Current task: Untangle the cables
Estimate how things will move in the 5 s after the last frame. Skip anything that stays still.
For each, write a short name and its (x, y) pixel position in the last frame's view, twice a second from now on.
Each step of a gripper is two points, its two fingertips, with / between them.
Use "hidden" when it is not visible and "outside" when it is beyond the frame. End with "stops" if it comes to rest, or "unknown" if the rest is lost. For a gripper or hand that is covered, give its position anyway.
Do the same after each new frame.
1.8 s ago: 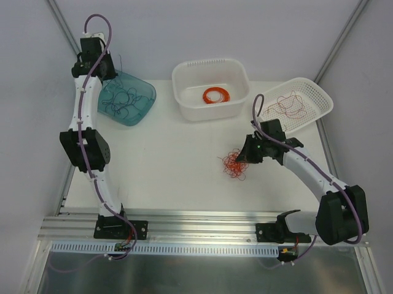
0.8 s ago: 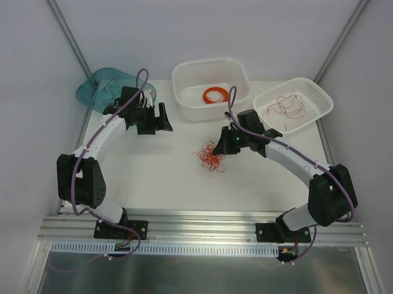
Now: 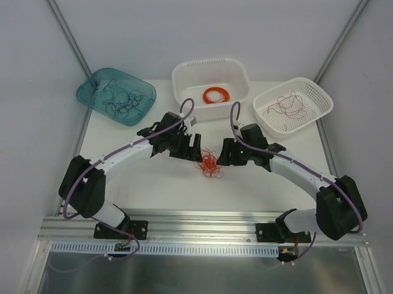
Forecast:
thin dark red cable: (209, 164) (204, 166) (203, 166) (203, 166) (201, 161) (196, 152) (183, 141) (172, 144) (166, 154) (166, 155) (163, 153)
short orange cable: (209, 164) (204, 166) (203, 166) (203, 166) (202, 163) (206, 159) (222, 157) (227, 159) (225, 162) stops
long red cable: (209, 164) (204, 166) (203, 166) (203, 166) (202, 163) (206, 159) (222, 156) (227, 158) (224, 161) (224, 162) (224, 165)
tangled orange cable bundle: (209, 164) (204, 166) (203, 166) (203, 166) (202, 163) (206, 159) (222, 157) (228, 159) (226, 160) stops
robot's left gripper: (188, 157)/(202, 160) (196, 154)/(209, 157) (190, 156)/(202, 158) (194, 160)/(198, 160) (196, 158)/(197, 158) (181, 138)/(181, 138) (144, 119)/(144, 119) (119, 119)/(119, 119) (135, 136)/(136, 136) (137, 139)/(138, 139) (133, 137)/(134, 137)
robot's right gripper: (217, 163)/(226, 162) (218, 156)/(231, 156) (213, 157)/(226, 157) (207, 161)/(220, 161) (200, 165)/(211, 166) (209, 164)/(211, 165) (241, 165)/(246, 167) (251, 156)/(260, 158) (235, 139)/(250, 138) (202, 166)/(212, 160) (204, 173)/(209, 171)

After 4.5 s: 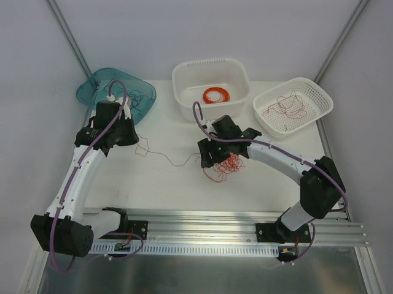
thin dark red cable: (166, 155) (163, 153) (151, 142) (124, 128) (149, 129) (168, 134) (183, 141) (198, 134) (234, 113) (280, 96) (288, 105)
short orange cable: (225, 162) (224, 165) (225, 165) (237, 161) (238, 164) stops
long red cable: (224, 162) (224, 165) (225, 167) (239, 161) (239, 165) stops
tangled orange cable bundle: (227, 162) (226, 163) (226, 164) (237, 161) stops
robot's left gripper: (137, 139)/(138, 139) (133, 137)/(134, 137) (107, 123)/(108, 123) (103, 117)/(104, 116) (144, 121)/(145, 121) (170, 128)/(171, 128) (171, 131)/(171, 131) (157, 132)/(172, 130) (148, 139)/(167, 141) (145, 159)/(165, 161) (144, 158)/(164, 160)
robot's right gripper: (202, 166)/(212, 160) (204, 173)/(209, 171) (226, 173)/(226, 173) (255, 159)/(255, 159) (225, 148)/(238, 143) (192, 154)/(205, 145) (189, 151)/(189, 151) (199, 139)/(199, 139) (229, 105)/(229, 105) (279, 83)/(279, 83) (294, 87)/(295, 87)

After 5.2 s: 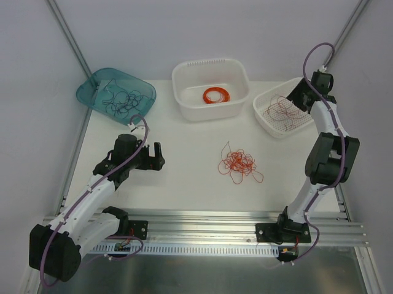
short orange cable: (238, 164) (238, 164) (238, 164) (234, 163) (212, 156) (199, 154) (201, 158) (201, 160) (198, 158) (190, 155) (168, 156)
long red cable: (239, 165) (239, 165) (239, 165) (235, 164) (212, 157) (199, 154) (201, 158) (200, 160) (208, 142) (225, 127) (224, 129)
tangled orange cable bundle: (239, 163) (239, 163) (239, 163) (235, 162) (212, 155) (199, 153) (201, 157) (200, 159) (196, 155) (175, 146) (154, 148)
robot's left gripper: (144, 158)/(164, 161) (146, 160)/(166, 162) (149, 162)/(168, 164) (150, 161)/(169, 164) (156, 160)/(174, 161) (169, 150)/(184, 150) (179, 148)/(195, 146) (183, 161)/(199, 155) (180, 156)/(197, 149) (160, 155)/(177, 145) (139, 162)/(154, 149)
robot's right gripper: (288, 97)/(295, 103) (271, 101)/(285, 107) (227, 151)/(239, 149) (220, 155)/(221, 154) (201, 129)/(201, 129) (190, 131)/(190, 131) (184, 135)/(184, 135) (187, 131)/(187, 131) (227, 99)/(227, 99) (282, 92)/(282, 92) (311, 94)/(311, 94)

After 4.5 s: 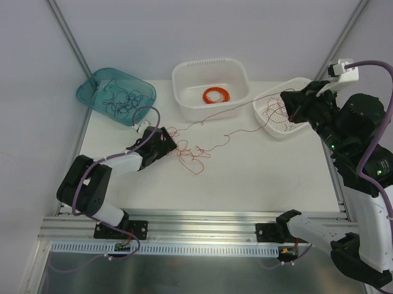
short orange cable: (189, 154) (167, 156) (148, 156) (156, 162) (157, 163) (157, 163) (157, 162) (161, 161) (175, 158) (215, 155) (217, 156)
long red cable: (227, 126) (224, 130) (221, 133) (214, 153) (209, 163) (208, 165) (207, 164) (207, 164) (209, 159) (212, 156) (219, 161)
tangled orange cable bundle: (174, 145) (153, 148) (133, 151) (135, 156) (141, 156) (142, 156) (142, 155) (139, 152) (135, 146) (134, 145) (139, 146)
robot's left gripper: (158, 155)/(174, 144) (138, 162)/(153, 150) (118, 163)/(131, 152) (119, 160)/(136, 152) (128, 158)/(146, 151) (132, 166)/(149, 158) (136, 167)/(151, 155) (136, 163)/(149, 149) (136, 156)/(144, 147) (134, 155)/(143, 146) (138, 158)/(154, 148)
robot's right gripper: (284, 92)/(284, 92) (312, 95)/(312, 95) (312, 111)/(312, 111) (270, 147)/(275, 148) (222, 148)/(235, 142) (179, 162)/(187, 156) (177, 162)/(179, 161) (184, 167)/(184, 167) (229, 141)/(229, 141) (246, 144)/(246, 144) (252, 142)/(259, 142)

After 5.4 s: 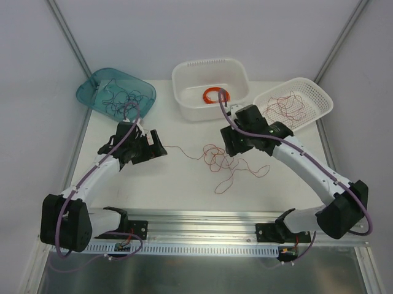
short orange cable: (217, 157) (217, 157) (216, 157) (215, 154) (214, 152) (214, 151) (215, 151) (209, 151) (196, 150) (185, 128) (196, 82)
long red cable: (221, 165) (221, 165) (221, 165) (219, 165) (216, 164) (215, 164) (215, 164) (216, 155) (221, 154) (222, 163) (220, 163)
robot's left gripper: (148, 158)/(166, 152) (162, 163)/(180, 162) (178, 161)/(196, 164) (195, 155)/(210, 161) (206, 150)/(220, 157) (202, 155)/(215, 162) (206, 147)/(218, 152) (207, 152)/(207, 152) (188, 151)/(188, 151) (182, 112)/(183, 112) (191, 51)/(192, 52)
robot's right gripper: (228, 151)/(240, 145) (210, 160)/(219, 155) (215, 162)/(217, 162) (221, 144)/(221, 144) (220, 145)/(220, 145) (221, 146)/(221, 146) (221, 147)/(221, 147) (226, 143)/(226, 143) (244, 131)/(244, 131) (241, 156)/(244, 156) (237, 153)/(255, 154)

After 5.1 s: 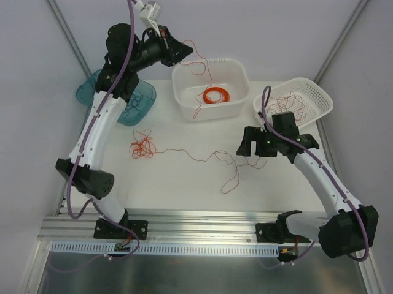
short orange cable: (198, 75) (191, 85) (195, 95) stops
long red cable: (220, 163) (220, 163) (220, 163) (220, 163) (220, 163) (220, 163) (220, 165) (225, 171) (226, 172) (230, 163) (233, 156)
tangled orange cable bundle: (142, 145) (142, 145) (142, 145) (142, 145) (142, 145) (142, 145) (144, 145) (153, 150) (155, 152) (155, 148) (155, 145)
robot's left gripper: (192, 48)/(192, 48) (189, 54)/(200, 55) (168, 78)/(187, 77) (139, 131)/(160, 128) (127, 160)/(148, 153) (128, 170)/(148, 161) (128, 172)/(147, 162) (137, 158)/(153, 147) (149, 155)/(163, 146) (150, 148)/(153, 146) (145, 148)/(146, 147)
robot's right gripper: (238, 153)/(255, 153) (239, 153)/(257, 152) (225, 157)/(242, 152) (201, 157)/(214, 149) (185, 159)/(194, 152) (181, 155)/(187, 148) (183, 156)/(183, 156) (197, 168)/(197, 168) (197, 165)/(197, 165) (209, 155)/(209, 155) (248, 120)/(248, 120)

